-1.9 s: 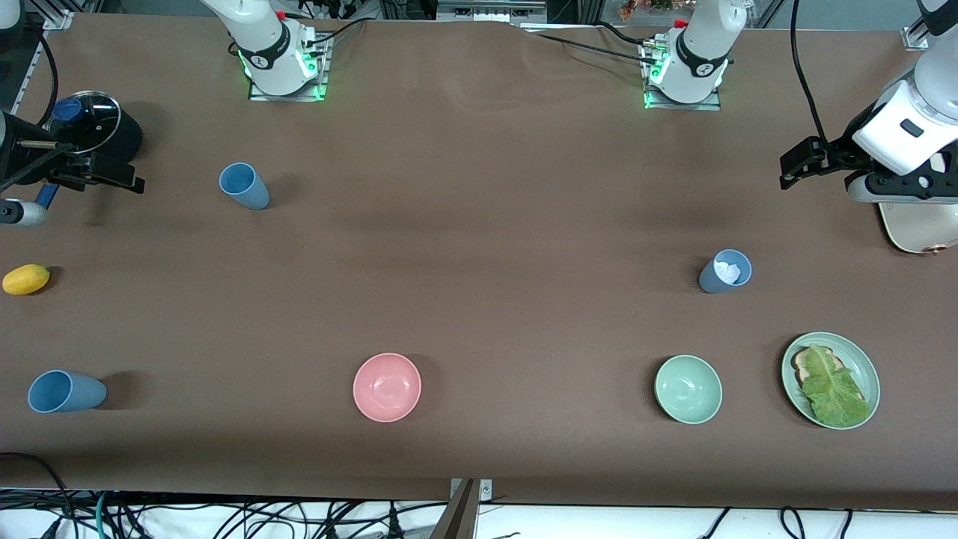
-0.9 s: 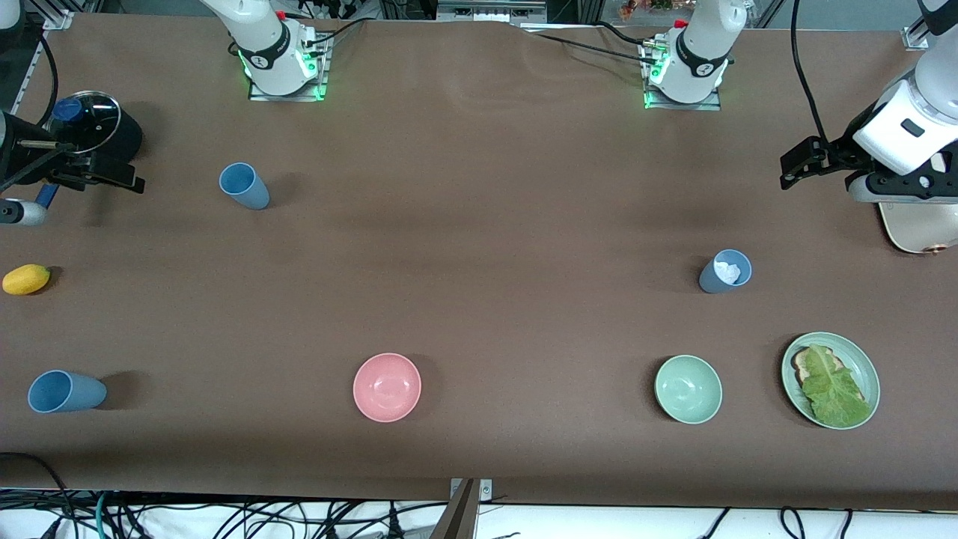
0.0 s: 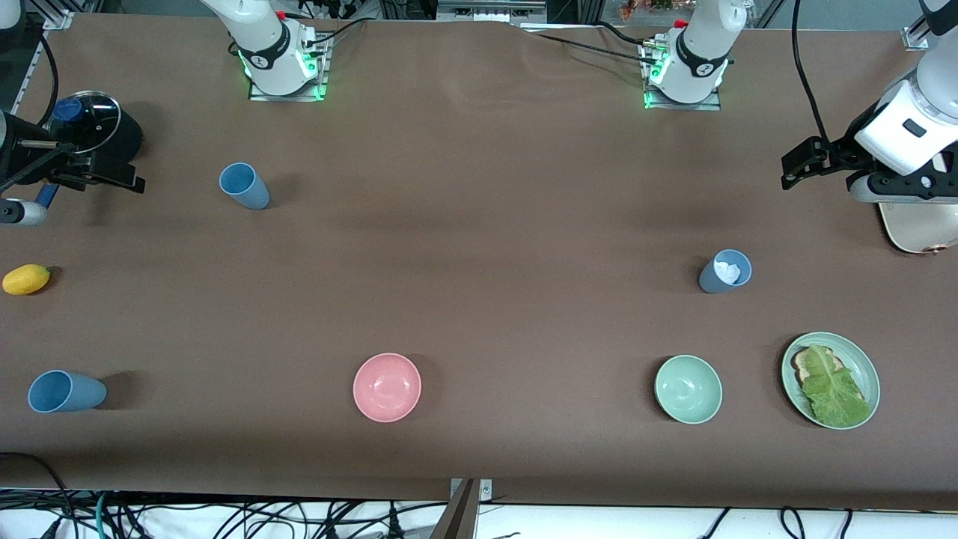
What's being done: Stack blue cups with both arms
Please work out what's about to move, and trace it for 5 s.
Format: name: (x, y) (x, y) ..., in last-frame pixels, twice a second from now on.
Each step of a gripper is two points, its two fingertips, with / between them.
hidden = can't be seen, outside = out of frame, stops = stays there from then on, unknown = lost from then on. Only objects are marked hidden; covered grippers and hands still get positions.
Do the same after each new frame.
blue cup with white paper inside: (724, 271) (724, 271) (724, 271) (724, 271) (724, 271) (724, 269) (669, 258) (601, 243) (538, 228) (513, 224) (511, 222)
robot's left gripper: (786, 183)/(845, 185) (777, 197)/(835, 199) (779, 257)/(829, 258) (756, 272)/(799, 275) (732, 264)/(760, 269) (747, 269)/(747, 269) (697, 260)/(697, 260) (608, 240)/(608, 240) (556, 224)/(557, 224) (530, 220)/(531, 220) (526, 216)/(527, 216)

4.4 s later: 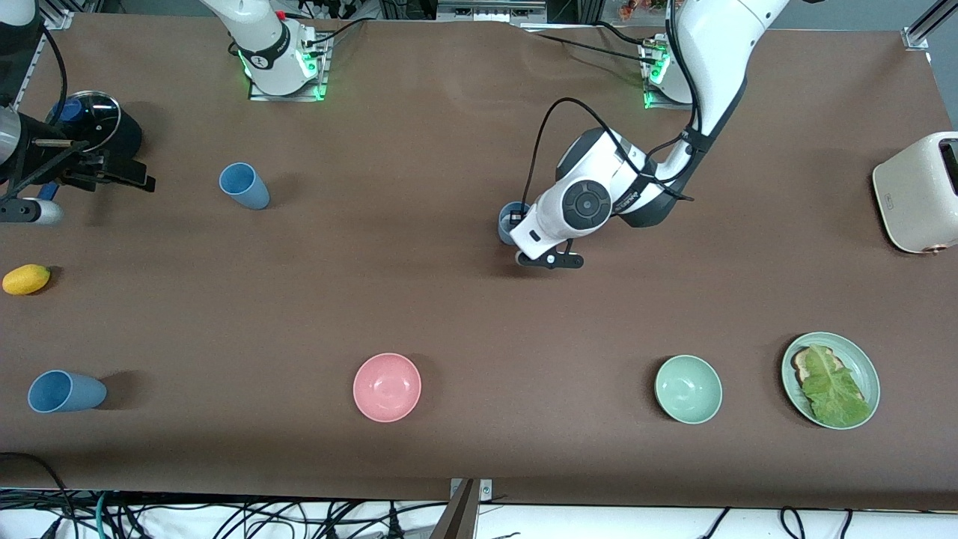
robot's left gripper: (532, 221)/(533, 221) (527, 218)/(528, 218) (514, 215)/(538, 217) (549, 213)/(596, 216) (600, 219)/(652, 220) (683, 257)/(737, 266) (756, 251)/(816, 255) (749, 214)/(807, 221) (780, 195)/(839, 200) (773, 192)/(831, 198) (771, 181)/(830, 187)
robot's right gripper: (97, 186)/(151, 186) (97, 186)/(151, 186) (96, 185)/(150, 186) (95, 185)/(149, 186) (110, 193)/(162, 194) (122, 192)/(174, 193) (170, 169)/(218, 168) (196, 175)/(237, 169) (189, 182)/(229, 176) (186, 189)/(224, 183) (190, 192)/(224, 187)

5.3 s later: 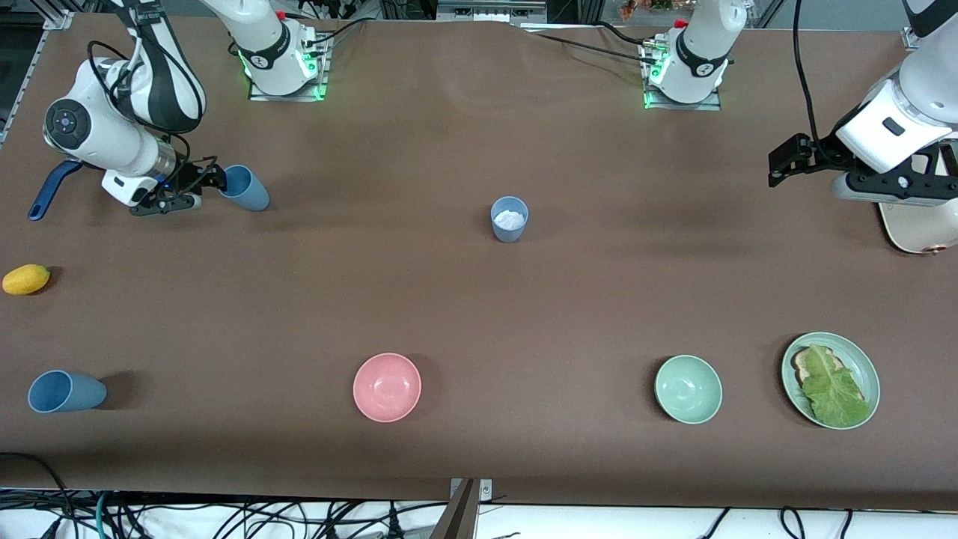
empty blue cup: (244, 187) (240, 188) (241, 198) (301, 211) (396, 224) (476, 202) (513, 186) (516, 188) (514, 196) (510, 210) (510, 210)
robot's left gripper: (773, 181)/(831, 186) (784, 197)/(842, 200) (780, 206)/(839, 211) (781, 206)/(840, 212) (781, 207)/(840, 212) (781, 206)/(841, 212) (782, 206)/(841, 211) (782, 206)/(841, 211) (775, 205)/(835, 211) (768, 203)/(827, 210) (769, 200)/(828, 207)
robot's right gripper: (199, 191)/(222, 187) (213, 189)/(219, 188) (214, 194)/(216, 194) (245, 213)/(247, 213) (373, 224)/(375, 225) (467, 184)/(469, 185) (493, 175)/(496, 176) (495, 177)/(498, 178) (496, 180)/(498, 181) (491, 184)/(498, 187) (464, 189)/(501, 206)

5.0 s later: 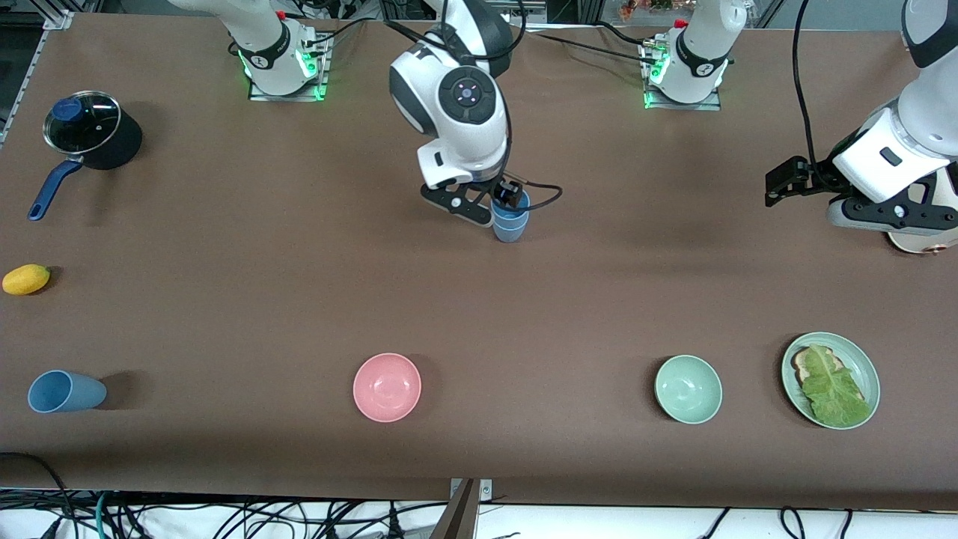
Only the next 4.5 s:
robot's right gripper: (468, 187)/(502, 203) (366, 221)/(412, 238) (267, 237)/(316, 252) (180, 191)/(231, 206) (107, 152)/(159, 164) (109, 165)/(164, 175) stops

